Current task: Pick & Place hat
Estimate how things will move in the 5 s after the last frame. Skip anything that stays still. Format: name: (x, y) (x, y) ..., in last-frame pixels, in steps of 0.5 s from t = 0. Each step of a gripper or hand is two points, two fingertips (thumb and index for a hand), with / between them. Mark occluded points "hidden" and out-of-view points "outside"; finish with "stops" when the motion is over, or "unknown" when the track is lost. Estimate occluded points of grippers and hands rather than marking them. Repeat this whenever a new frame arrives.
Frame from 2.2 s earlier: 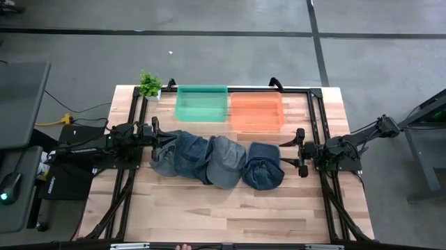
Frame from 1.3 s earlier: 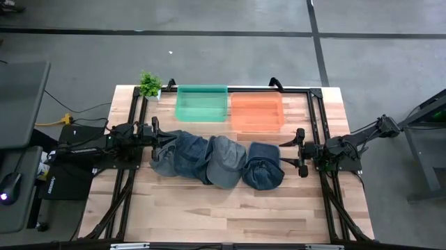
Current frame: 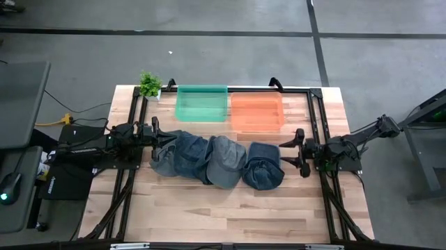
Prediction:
navy blue cap: (263, 166) (263, 166) (263, 166) (263, 166) (263, 166) (263, 166) (263, 166) (263, 166) (263, 166) (264, 163) (271, 149)
robot's right gripper: (280, 157)/(279, 146) (288, 146)/(288, 134) (297, 140)/(300, 134) (288, 158)/(293, 156) (280, 166)/(285, 166) (278, 168)/(284, 166) (274, 173)/(279, 170) (272, 172)/(277, 169) (274, 171)/(274, 171) (274, 169)/(274, 169) (286, 155)/(286, 155)

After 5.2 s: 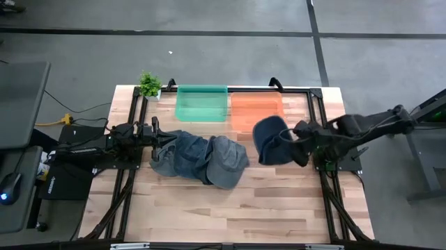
navy blue cap: (274, 141) (275, 126) (268, 119) (261, 101) (259, 101) (256, 105) (255, 109) stops
hand on the right: outside outside outside outside outside (307, 240)/(306, 231) (303, 239)/(302, 230) (297, 237)/(295, 228) (297, 237)/(294, 228) outside outside
robot's right gripper: (290, 146)/(291, 145) (295, 126)/(295, 126) (285, 114)/(285, 114) (275, 94)/(275, 94) (275, 93)/(275, 93) (267, 96)/(267, 96) (263, 100)/(263, 100) (263, 104)/(263, 102) (265, 100)/(265, 95) (267, 100)/(267, 92) (265, 100)/(265, 92)

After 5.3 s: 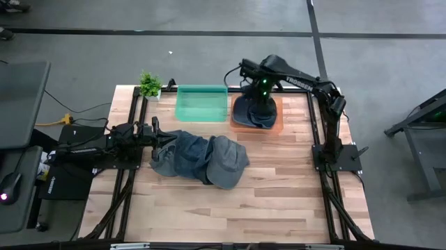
light gray cap: (227, 162) (227, 162) (227, 162) (227, 162) (227, 162) (227, 162) (227, 162) (227, 162) (229, 166) (232, 172) (233, 171)
robot's right gripper: (258, 114)/(257, 106) (251, 139)/(248, 131) (232, 139)/(227, 131) (227, 139)/(221, 131) (226, 136)/(220, 128) (225, 140)/(219, 132) (227, 142)/(222, 135) (225, 144)/(219, 136) (230, 150)/(224, 143) (232, 153)/(229, 149) (234, 153)/(234, 153)

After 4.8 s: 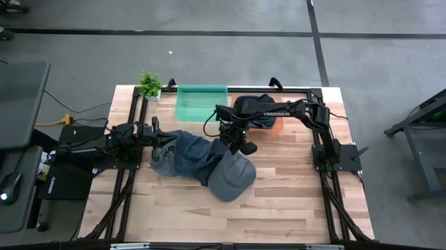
light gray cap: (232, 176) (236, 163) (239, 150) (241, 144) (245, 144) (241, 134) (239, 132) (236, 130) (223, 121) (223, 111) (224, 104)
dark slate cap: (216, 162) (219, 160) (222, 158) stops
robot's left gripper: (177, 137)/(177, 137) (177, 137)/(177, 137) (177, 137)/(177, 137) (177, 137)/(177, 137) (177, 137)/(177, 137) (176, 130)/(176, 131) (177, 133)/(177, 133) (176, 131)/(177, 134) (178, 124)/(179, 133) (186, 121)/(188, 131) (207, 119)/(210, 131)
robot's right gripper: (233, 155)/(232, 154) (239, 148)/(239, 148) (250, 135)/(250, 135) (253, 136)/(253, 136) (256, 134)/(256, 134) (253, 124)/(253, 124) (253, 123)/(253, 123) (248, 120)/(248, 120) (235, 108)/(235, 108) (234, 97)/(234, 97) (234, 90)/(234, 90)

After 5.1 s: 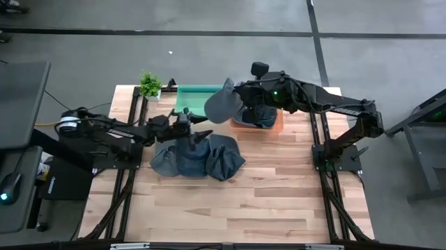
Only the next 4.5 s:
light gray cap: (224, 103) (224, 102) (224, 101) (227, 101) (231, 101) (228, 102) (217, 99) (209, 95) (203, 94) (200, 94)
hand on the left: outside outside outside outside outside outside outside outside (155, 244)/(140, 241) (143, 247)/(131, 240)
robot's left gripper: (210, 118)/(213, 130) (221, 111)/(225, 123) (221, 115)/(222, 115) (222, 115)/(222, 116) (221, 116)/(221, 116) (212, 111)/(212, 111) (201, 101)/(201, 101) (193, 96)/(193, 96) (189, 95)/(189, 95) (186, 93)/(186, 93)
robot's right gripper: (235, 89)/(235, 89) (236, 90)/(236, 90) (237, 90)/(237, 90) (236, 93)/(236, 90) (253, 94)/(256, 82) (265, 117)/(266, 105) (268, 119)/(269, 107) stops

